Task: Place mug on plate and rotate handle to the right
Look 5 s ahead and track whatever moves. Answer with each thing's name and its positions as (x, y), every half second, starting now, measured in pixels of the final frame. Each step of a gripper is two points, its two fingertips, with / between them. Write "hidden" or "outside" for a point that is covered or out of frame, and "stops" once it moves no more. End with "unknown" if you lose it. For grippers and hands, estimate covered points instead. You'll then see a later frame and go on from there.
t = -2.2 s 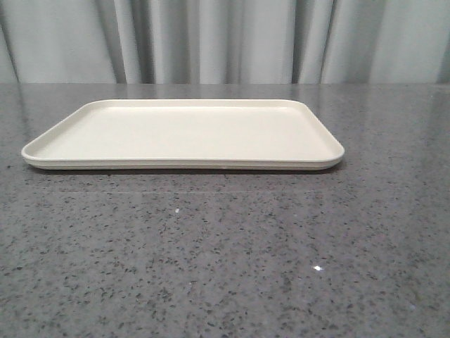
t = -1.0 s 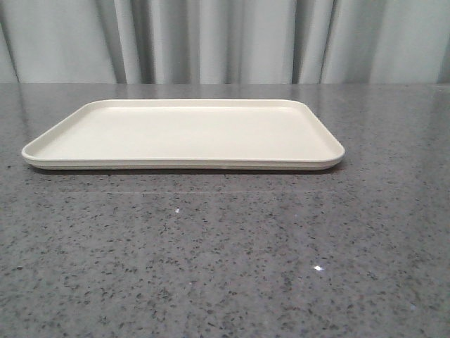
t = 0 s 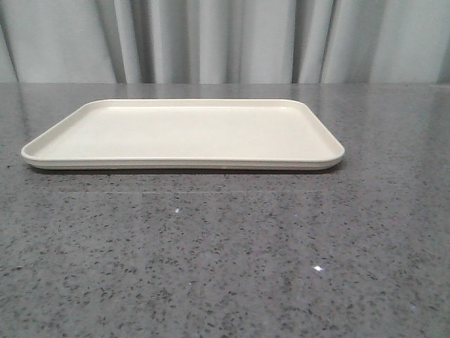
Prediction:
white smiley mug with black handle: hidden hidden hidden hidden hidden hidden (157, 32) (178, 85) (176, 92) (174, 99) (174, 103)
left gripper: outside outside outside outside outside outside outside (160, 55)/(148, 57) (159, 61)/(147, 64) (158, 67)/(145, 70) outside

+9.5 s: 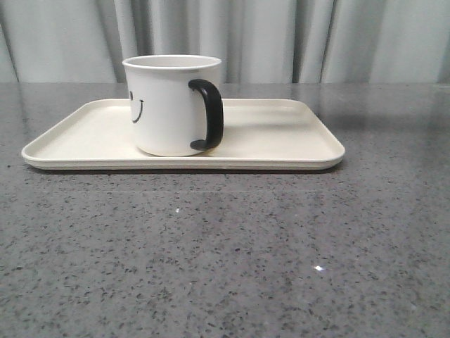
white smiley mug with black handle: (174, 106) (174, 106) (174, 106) (174, 106) (174, 106) (181, 71) (188, 37) (195, 13) (202, 32) (207, 60) (213, 88)
right gripper: outside (184, 21)/(219, 37) (184, 50)/(218, 64) (181, 67)/(216, 82) (184, 70)/(213, 83) outside outside outside outside outside (199, 60)/(209, 60)

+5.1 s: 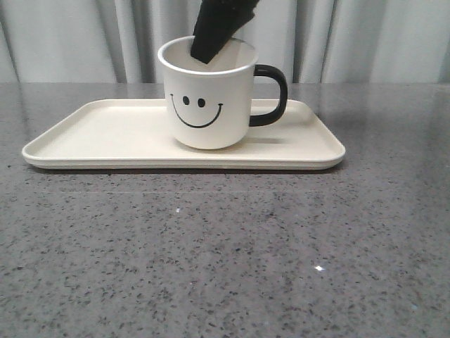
white smiley mug with black handle: (214, 94) (203, 94) (194, 95) (192, 97) (190, 98) stops
right gripper: (199, 60)/(209, 60) (188, 60)/(198, 60) (179, 61)/(189, 61) (176, 62)/(186, 62) (174, 64)/(184, 64) (171, 64)/(181, 64) (169, 63)/(179, 63) stops

